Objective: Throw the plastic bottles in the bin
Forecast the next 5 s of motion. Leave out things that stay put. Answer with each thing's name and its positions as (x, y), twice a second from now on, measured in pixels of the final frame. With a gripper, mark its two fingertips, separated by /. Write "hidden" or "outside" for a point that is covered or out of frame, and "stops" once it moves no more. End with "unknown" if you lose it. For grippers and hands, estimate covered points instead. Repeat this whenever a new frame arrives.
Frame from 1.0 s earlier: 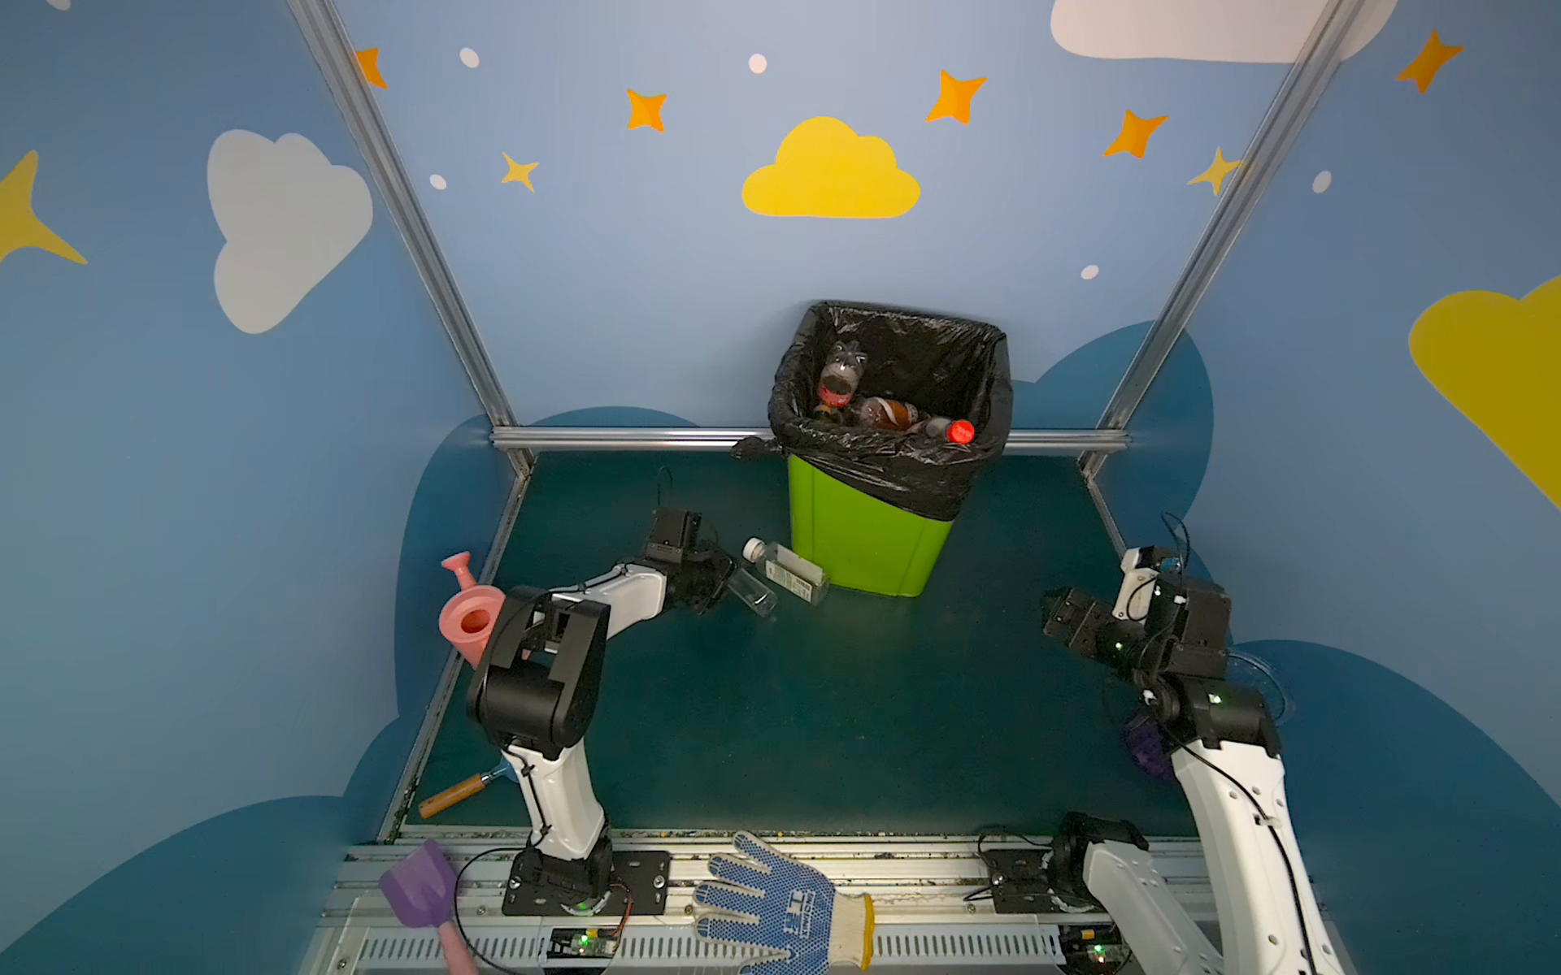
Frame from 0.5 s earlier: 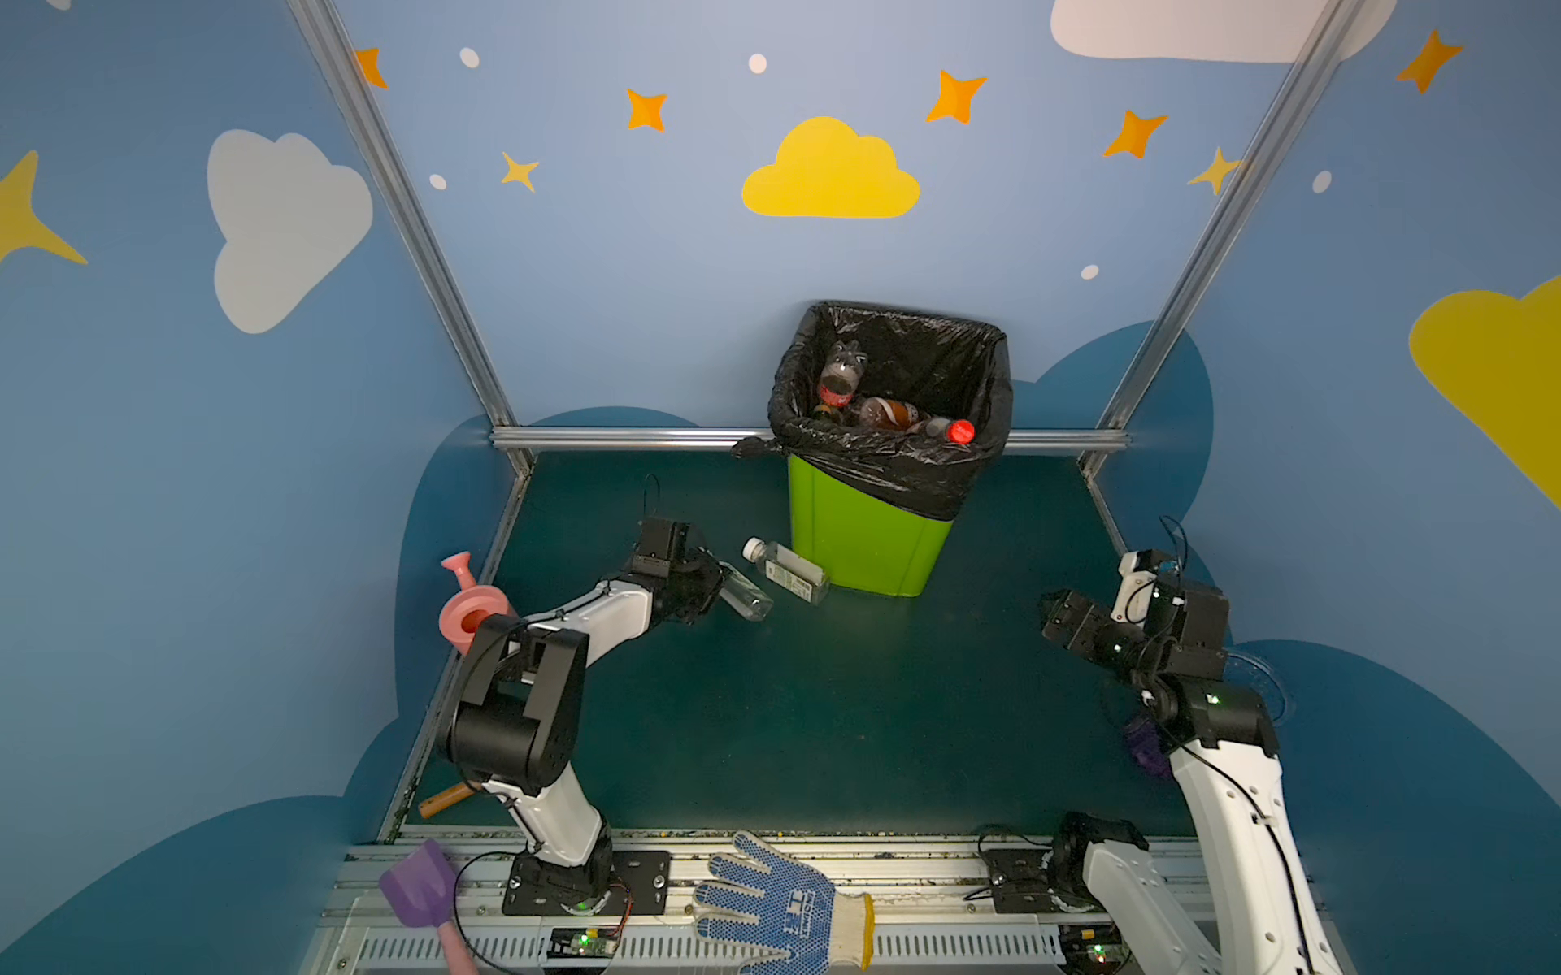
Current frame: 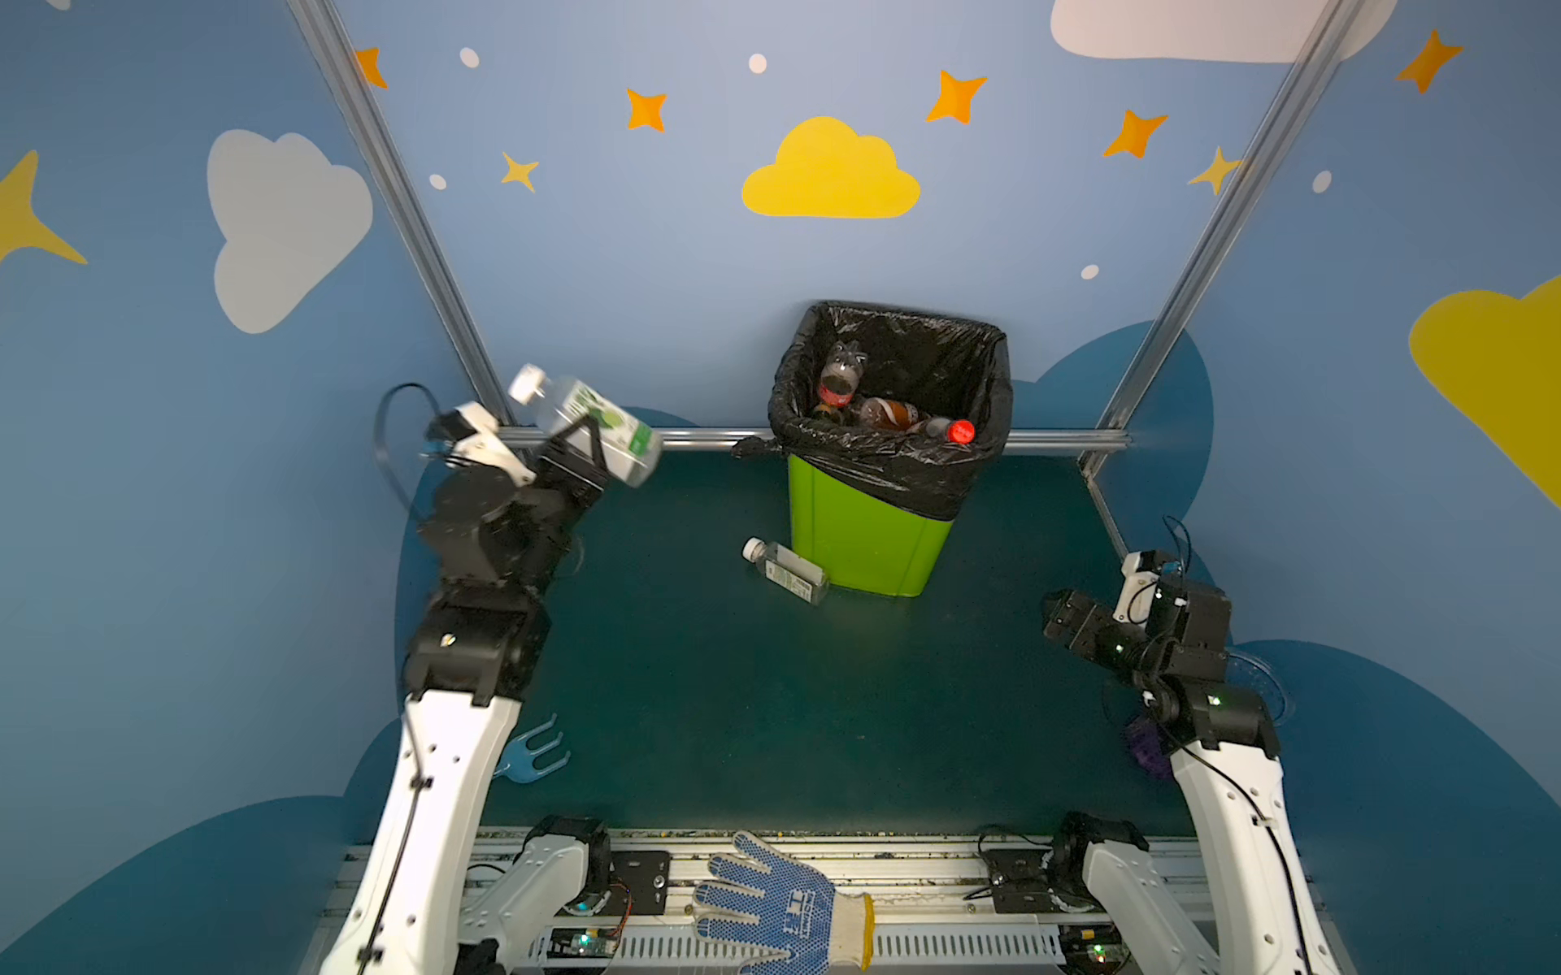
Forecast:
clear bottle with green label: (588, 424) (710, 323) (917, 407) stops
clear bottle with white cap: (785, 570) (785, 570) (785, 570) (785, 570) (785, 570) (785, 571) (786, 576) (802, 606) (858, 683) (857, 684) (856, 665)
left gripper: (593, 414)/(602, 475) (686, 307)/(687, 376) (762, 342)/(767, 422) (664, 453)/(679, 512) (640, 594)/(659, 628) (641, 622)/(658, 653) stops
right gripper: (1044, 634)/(1059, 595) (1045, 631)/(1062, 595) (1035, 633)/(1049, 597) (933, 636)/(926, 600) (805, 624)/(794, 585) (784, 607)/(770, 569) (787, 600)/(783, 566) (795, 616)/(818, 597) (848, 692)/(878, 675) (843, 688)/(872, 671) (841, 670)/(872, 653)

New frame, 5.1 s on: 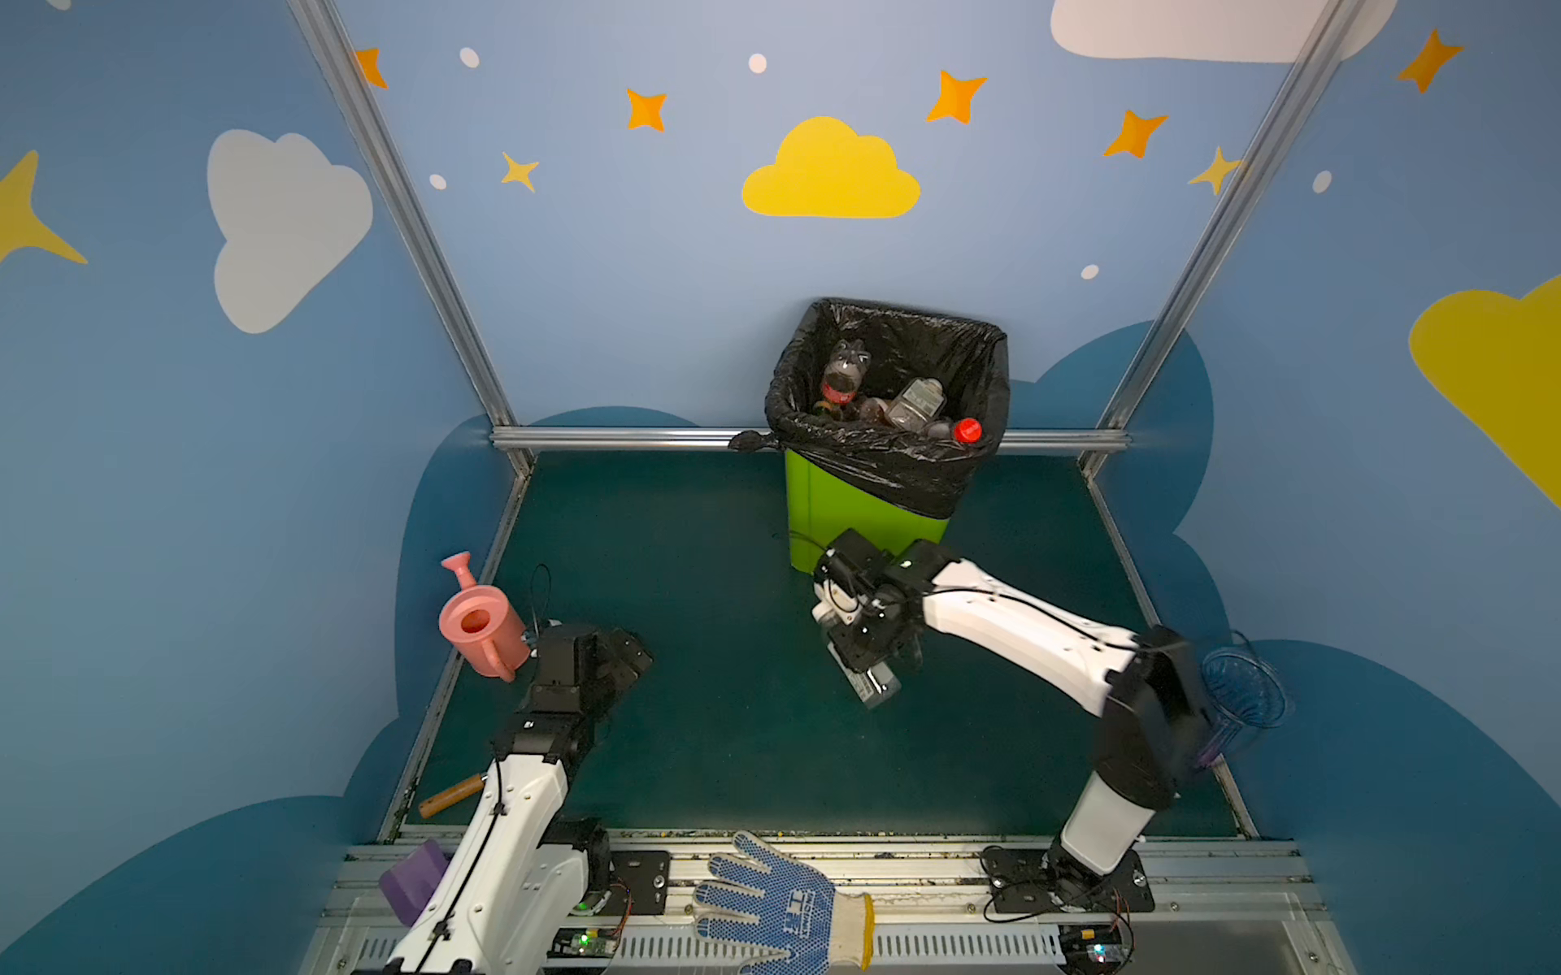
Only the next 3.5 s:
clear bottle with white cap: (856, 656) (1178, 468) (934, 390) (861, 349) (861, 400) stops
left gripper: (634, 631)/(654, 661) (629, 624)/(654, 651) (634, 612)/(663, 646) (634, 608)/(663, 643) (634, 609)/(663, 646) (621, 610)/(648, 631) (575, 627)/(646, 623) (552, 631)/(653, 618)
right gripper: (842, 663)/(873, 646) (1137, 483)/(1195, 478) (929, 370)/(937, 332) (967, 451)/(963, 405) (1066, 514)/(1073, 466) (1013, 630)/(1017, 593) (992, 634)/(993, 596) (985, 626)/(983, 589)

